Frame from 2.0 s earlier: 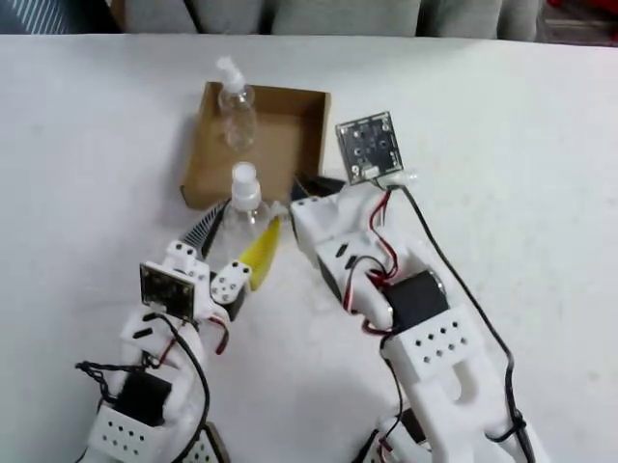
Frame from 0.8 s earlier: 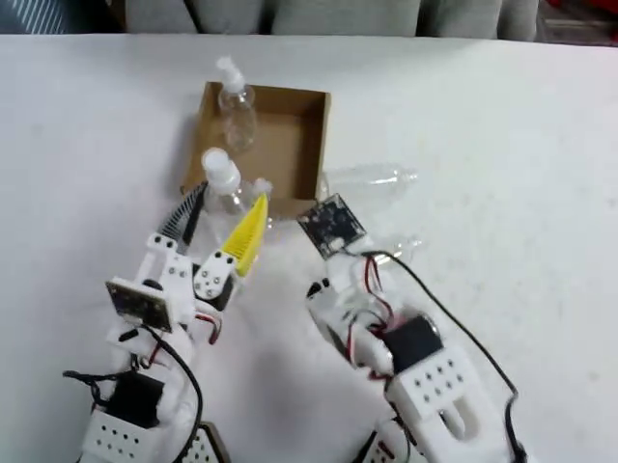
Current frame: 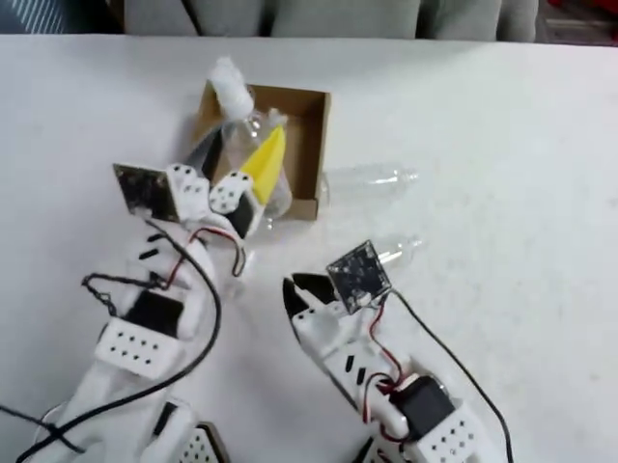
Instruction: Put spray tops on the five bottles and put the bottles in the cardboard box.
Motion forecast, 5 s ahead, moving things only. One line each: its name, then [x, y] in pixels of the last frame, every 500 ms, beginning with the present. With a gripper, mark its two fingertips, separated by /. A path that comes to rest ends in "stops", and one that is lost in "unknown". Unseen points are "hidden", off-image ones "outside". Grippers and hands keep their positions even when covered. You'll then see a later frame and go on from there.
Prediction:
clear bottle with spray top: [251, 141] [286, 165] [287, 171] [288, 173] [290, 179] [291, 187] [285, 202] [267, 185] [242, 150] [225, 131] [227, 134]
left gripper: [223, 125]/[282, 124] [262, 145]/[317, 152] [266, 146]/[318, 158] [267, 149]/[319, 162] [272, 157]/[323, 172] [273, 167]/[324, 182] [256, 186]/[316, 194] [236, 169]/[292, 170] [212, 138]/[266, 134] [203, 112]/[248, 109] [209, 117]/[251, 117]
right gripper: [285, 278]/[294, 274] [278, 269]/[286, 265] [276, 270]/[283, 266] [277, 268]/[285, 262] [287, 259]/[296, 251] [295, 252]/[305, 241] [295, 251]/[304, 241] [299, 248]/[307, 245] [323, 245]/[330, 243] stops

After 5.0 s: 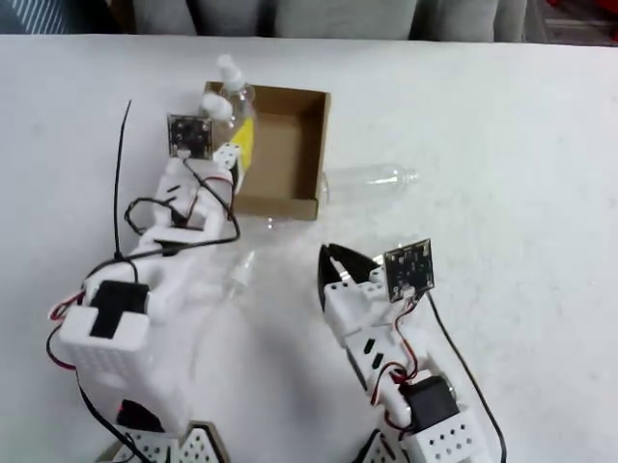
left gripper: [209, 117]/[251, 117] [212, 118]/[254, 118] [214, 118]/[255, 118] [214, 118]/[257, 120] [214, 119]/[269, 130] [214, 120]/[281, 141] [211, 136]/[274, 154] [206, 173]/[232, 178] [172, 236]/[189, 241] [158, 252]/[175, 254] [145, 267]/[160, 267]
right gripper: [323, 245]/[330, 243] [323, 245]/[330, 243] [323, 245]/[330, 243] [323, 245]/[330, 243] [323, 245]/[330, 243] [323, 245]/[330, 243] [323, 245]/[330, 243] [323, 247]/[331, 245] [324, 251]/[332, 249] [353, 253]/[361, 251] [381, 256]/[390, 253]

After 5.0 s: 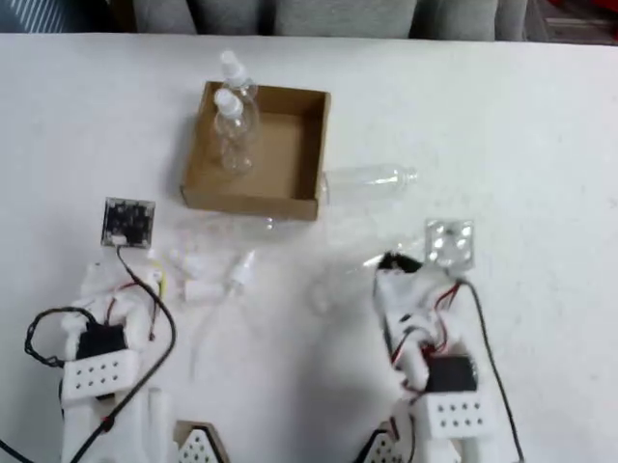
clear open bottle: [365, 270] [361, 273] [355, 275] [357, 272] [352, 278] [338, 303] [343, 338] [345, 340] [345, 340] [345, 333] [349, 309]
right gripper: [381, 256]/[390, 253] [418, 255]/[429, 256] [410, 248]/[435, 255] [380, 253]/[417, 264] [367, 265]/[403, 277] [355, 270]/[389, 276] [350, 278]/[384, 279] [355, 292]/[386, 287] [336, 326]/[364, 308] [326, 340]/[356, 318] [332, 317]/[368, 300]

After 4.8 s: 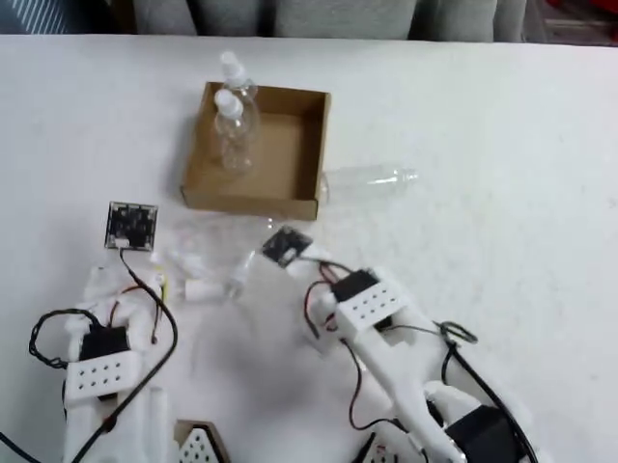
clear open bottle: [347, 324] [352, 287] [360, 282] [364, 282] [366, 283] [366, 283] [366, 283] [366, 283] [366, 283] [366, 283] [354, 284]
left gripper: [147, 270]/[162, 270] [147, 270]/[162, 270] [147, 270]/[162, 270] [147, 270]/[162, 270] [172, 269]/[194, 271] [234, 266]/[273, 273] [296, 264]/[352, 275] [335, 262]/[403, 275] [340, 262]/[408, 274] [340, 271]/[403, 282] [339, 271]/[382, 282]
right gripper: [325, 337]/[359, 313] [342, 287]/[380, 281] [346, 277]/[390, 274] [393, 283]/[435, 281] [430, 290]/[468, 289] [449, 298]/[483, 300] [468, 306]/[499, 311] [478, 310]/[507, 317] stops

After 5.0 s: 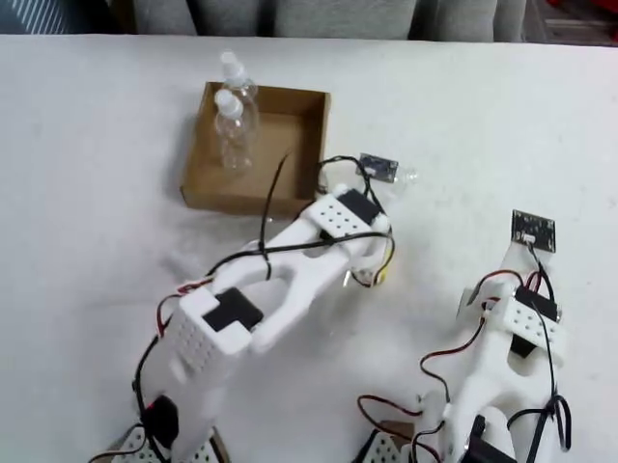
clear open bottle: [354, 284] [330, 296] [239, 307] [128, 304] [99, 304] [106, 300] [112, 297] stops
white spray top with tube: hidden hidden hidden [236, 284] [236, 284] [236, 284] [236, 284] [236, 284] [236, 284] [261, 276] [335, 261]
left gripper: [339, 271]/[382, 282] [319, 275]/[358, 296] [230, 287]/[275, 305] [104, 291]/[154, 285] [73, 297]/[117, 283] [80, 292]/[124, 278] [86, 288]/[131, 275] stops
right gripper: [477, 309]/[506, 315] [477, 308]/[506, 314] [476, 309]/[505, 315] [453, 310]/[484, 313] [365, 270]/[397, 266] [292, 276]/[325, 268] [244, 277]/[277, 269] [228, 280]/[260, 271] [227, 279]/[252, 273] [255, 268]/[270, 265] [330, 254]/[345, 252]

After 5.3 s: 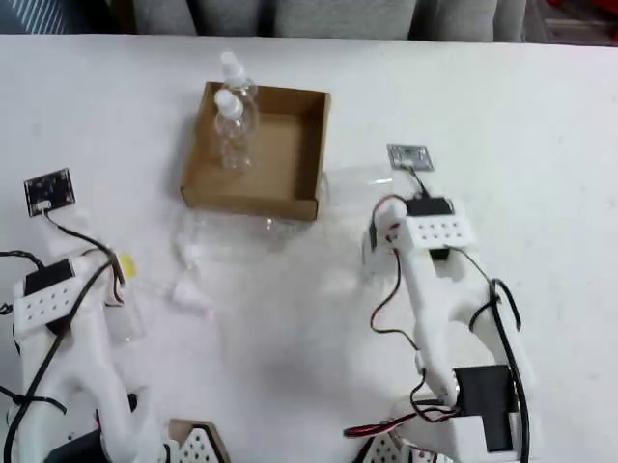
clear open bottle: [114, 296] [137, 287] [201, 295] [264, 303] [276, 307] [273, 309] [270, 313] [266, 315] [268, 305] [258, 287] [241, 254]
white spray top with tube: [391, 258] [427, 270] [432, 271] [436, 272] [436, 272] [435, 272] [435, 272] [435, 272] [435, 272] [427, 272] [404, 260]
left gripper: [88, 287]/[133, 275] [111, 273]/[156, 269] [183, 278]/[227, 284] [255, 283]/[298, 298] [266, 282]/[314, 303] [261, 281]/[316, 305] [260, 281]/[312, 305] [263, 285]/[302, 303] [263, 285]/[300, 306] [257, 255]/[308, 276] [225, 224]/[278, 234]
right gripper: [386, 250]/[401, 251] [422, 261]/[436, 263] [427, 262]/[441, 265] [432, 263]/[446, 266] [432, 263]/[446, 266] [430, 263]/[445, 266] [430, 263]/[444, 266] [430, 263]/[444, 266] [430, 263]/[444, 266] [422, 263]/[436, 265] [394, 243]/[408, 242]

